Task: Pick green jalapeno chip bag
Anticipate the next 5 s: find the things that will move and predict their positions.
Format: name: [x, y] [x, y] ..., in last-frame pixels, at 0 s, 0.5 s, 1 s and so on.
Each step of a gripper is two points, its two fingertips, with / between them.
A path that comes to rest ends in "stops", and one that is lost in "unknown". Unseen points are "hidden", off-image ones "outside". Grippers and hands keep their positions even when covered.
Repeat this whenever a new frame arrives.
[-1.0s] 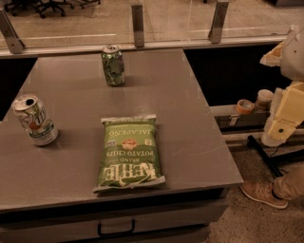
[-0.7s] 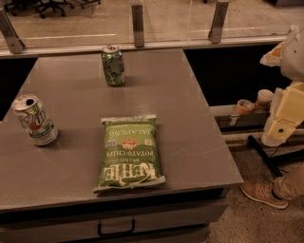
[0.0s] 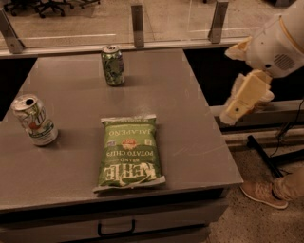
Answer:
robot gripper: [226, 120]/[228, 53] [189, 104]/[193, 49] [171, 95]/[178, 48] [166, 95]/[174, 51] [160, 94]/[170, 53] [155, 97]/[166, 57] [151, 104]/[164, 67] [143, 116]/[157, 77] [137, 127]/[151, 84] [136, 139]/[149, 98] [133, 148]/[143, 112]

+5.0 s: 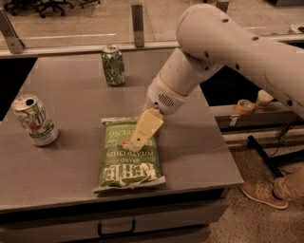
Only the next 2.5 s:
green jalapeno chip bag: [129, 153] [129, 151] [129, 149] [128, 149] [129, 124] [130, 99]
robot gripper: [133, 148]/[143, 112] [131, 146]/[137, 124] [128, 145]/[132, 136] [127, 144]/[130, 137] [127, 120]/[130, 113] [127, 96]/[130, 90]

